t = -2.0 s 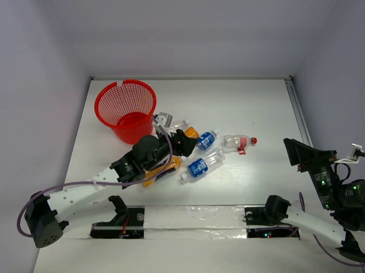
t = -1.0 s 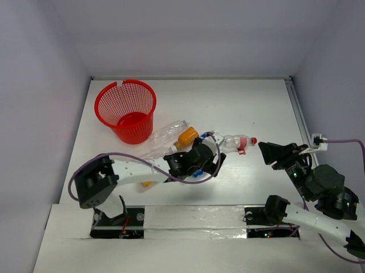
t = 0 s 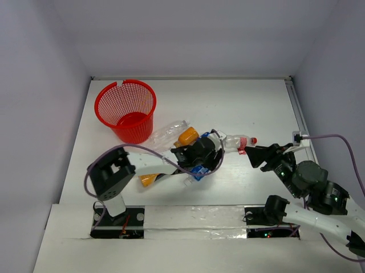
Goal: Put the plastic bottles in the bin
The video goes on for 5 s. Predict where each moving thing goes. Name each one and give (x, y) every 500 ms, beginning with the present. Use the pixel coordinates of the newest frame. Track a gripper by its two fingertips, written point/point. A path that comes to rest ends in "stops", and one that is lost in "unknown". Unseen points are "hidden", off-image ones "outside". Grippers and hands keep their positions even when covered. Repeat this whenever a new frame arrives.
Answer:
clear bottle with blue label: (205, 167) (164, 109) (134, 81) (132, 88) (142, 107) (131, 118) (122, 120) (126, 121) (131, 121) stops
tall orange bottle with dark label: (161, 171) (161, 171) (161, 171) (161, 171) (161, 171) (161, 171) (161, 172) (161, 166) (161, 157) (150, 130) (139, 103)
left gripper: (207, 149)/(220, 160) (156, 96)/(174, 98) (123, 63)/(138, 65) (114, 59)/(129, 61) (113, 62)/(130, 64) (127, 109)/(134, 109) (133, 131)/(136, 133) (135, 132)/(138, 134) (137, 131)/(141, 133) (139, 136)/(146, 140) (140, 142)/(151, 146)
right gripper: (245, 149)/(255, 146) (207, 159)/(212, 156) (190, 166)/(193, 163) (180, 172)/(179, 165) (169, 179)/(160, 163) (158, 191)/(137, 181) (159, 191)/(136, 185) (157, 182)/(141, 172) (155, 168)/(147, 153) (142, 135)/(143, 123) (129, 101)/(140, 92)

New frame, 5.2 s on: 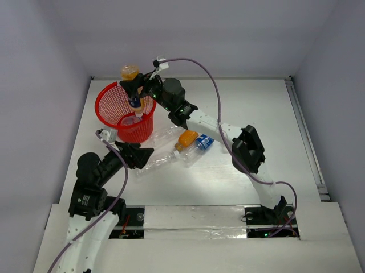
tall orange bottle with dark label: (133, 91) (135, 107) (136, 119) (136, 119) (136, 119) hidden hidden hidden (136, 119) stops
clear bottle with blue-white cap: (156, 164) (156, 164) (156, 165) (157, 166) (157, 164) (160, 147) (164, 130) (147, 96) (126, 75) (129, 81) (133, 93)
left gripper: (140, 144)/(153, 150) (153, 136)/(164, 150) (164, 131)/(173, 150) (161, 146)/(173, 157) (160, 153)/(172, 163) (160, 137)/(173, 145) (160, 120)/(173, 128) (140, 88)/(155, 95) (120, 68)/(136, 75) (122, 75)/(139, 81) (123, 84)/(140, 87)
right gripper: (123, 86)/(138, 77) (151, 87)/(161, 81) (184, 93)/(189, 90) (209, 114)/(219, 109) (215, 120)/(225, 114) (210, 132)/(219, 120) (206, 144)/(212, 127) (204, 148)/(208, 129) (207, 147)/(204, 130) (209, 146)/(200, 135) (209, 145)/(199, 137)

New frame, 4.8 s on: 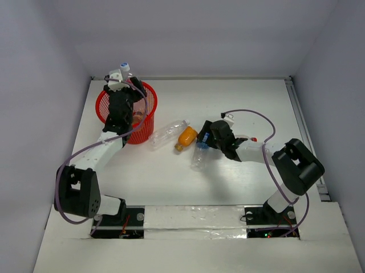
clear bottle with blue label: (202, 148) (203, 146) (209, 139) (175, 101) (155, 90) (149, 96) (143, 102) stops
left gripper: (125, 84)/(143, 90) (120, 83)/(136, 82) (115, 100)/(135, 98) (112, 113)/(133, 112) (116, 116)/(133, 115) (123, 116)/(135, 116) (131, 116)/(138, 117) (167, 107)/(173, 115) (176, 114)/(188, 120) (173, 125)/(186, 130) (169, 128)/(183, 132)
right gripper: (210, 146)/(198, 137) (208, 145)/(199, 138) (209, 137)/(207, 128) (173, 104)/(168, 92) (159, 90)/(155, 80) (161, 88)/(160, 81) (163, 85)/(165, 82) (211, 122)/(213, 119) (225, 134)/(228, 131) (225, 137)/(231, 135) (206, 147)/(217, 136)

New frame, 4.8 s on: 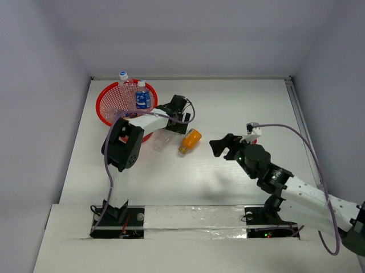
clear bottle with white cap: (168, 134) (166, 131) (148, 100) (109, 85) (112, 90) (120, 101) (124, 105) stops
short orange bottle: (190, 140) (191, 143) (189, 141) (188, 140) (192, 131) (186, 109) (155, 95) (135, 107) (120, 117) hidden (119, 118)
left gripper: (170, 129)/(184, 133) (165, 124)/(180, 129) (143, 80)/(160, 90) (103, 64)/(120, 74) (104, 70)/(120, 80) (109, 80)/(126, 90) (107, 83)/(118, 84) (109, 80)/(115, 84) (109, 78)/(114, 85) (168, 83)/(172, 85) (214, 117)/(224, 124)
right gripper: (211, 144)/(225, 137) (197, 151)/(203, 133) (194, 145)/(186, 136) (193, 143)/(183, 136) (193, 135)/(186, 126) (187, 115)/(180, 103) (155, 103)/(146, 92) (134, 113)/(123, 103) (130, 120)/(120, 110) (232, 90)/(235, 88) (266, 109)/(269, 107)

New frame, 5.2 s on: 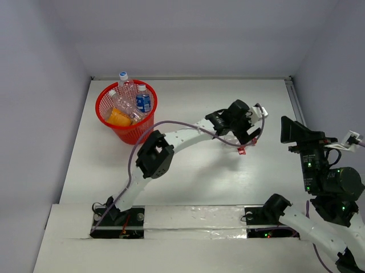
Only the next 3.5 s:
small bottle with red cap: (239, 142) (239, 142) (216, 105) (175, 64) (135, 84) (132, 101) (135, 109) (136, 109)
left gripper: (235, 133)/(248, 143) (234, 141)/(243, 151) (210, 104)/(219, 114) (167, 62)/(180, 72) (126, 77)/(144, 87) (124, 85)/(142, 99) (121, 85)/(139, 94) (117, 87)/(133, 85)
right gripper: (282, 118)/(285, 116) (268, 119)/(279, 121) (260, 121)/(273, 122) (253, 122)/(266, 123) (248, 123)/(262, 124) (246, 124)/(260, 125) (254, 127)/(263, 127) (265, 131)/(268, 129)

